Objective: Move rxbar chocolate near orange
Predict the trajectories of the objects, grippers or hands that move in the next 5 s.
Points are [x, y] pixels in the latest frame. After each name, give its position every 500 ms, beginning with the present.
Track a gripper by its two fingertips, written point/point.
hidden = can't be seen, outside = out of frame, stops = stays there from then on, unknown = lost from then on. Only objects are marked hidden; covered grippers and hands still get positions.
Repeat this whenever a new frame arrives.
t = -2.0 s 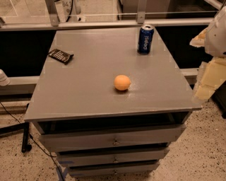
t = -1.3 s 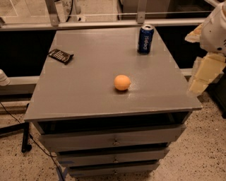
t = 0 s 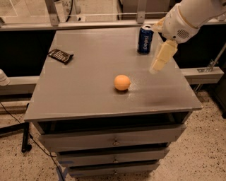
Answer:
robot gripper with yellow fingers: [152, 72]/[151, 28] [150, 70]/[150, 27] [146, 65]/[145, 23] [126, 53]/[128, 14] [106, 47]/[111, 12] [88, 48]/[98, 16] [77, 57]/[91, 27] [74, 58]/[89, 30] [67, 60]/[83, 35] [62, 62]/[78, 39] [59, 65]/[75, 43]

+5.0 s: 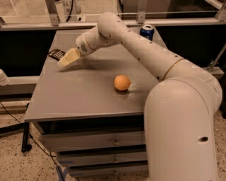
black rxbar chocolate bar: [61, 56] [59, 56] [57, 56] [59, 56] [66, 53] [74, 50] [86, 54] [97, 57] [108, 60] [119, 61] [129, 63]
robot gripper with yellow fingers: [59, 65]/[75, 43] [60, 62]/[70, 47] [61, 60]/[66, 52] [63, 56]/[65, 53] [69, 51]/[70, 48] [75, 45]/[75, 42] [88, 48]/[87, 45] [99, 52]/[98, 49] [111, 54]/[110, 50] [122, 56]/[121, 51] [134, 57]/[133, 52]

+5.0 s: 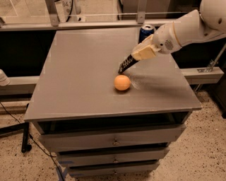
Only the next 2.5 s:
black rxbar chocolate bar: [129, 63] [134, 68] [136, 72] [136, 74] [136, 77] [136, 78]
robot gripper with yellow fingers: [134, 57]/[133, 52] [139, 63]/[138, 58] [141, 68]/[141, 63] [144, 73]/[145, 58] [147, 78]/[149, 54] [149, 81]/[151, 52]

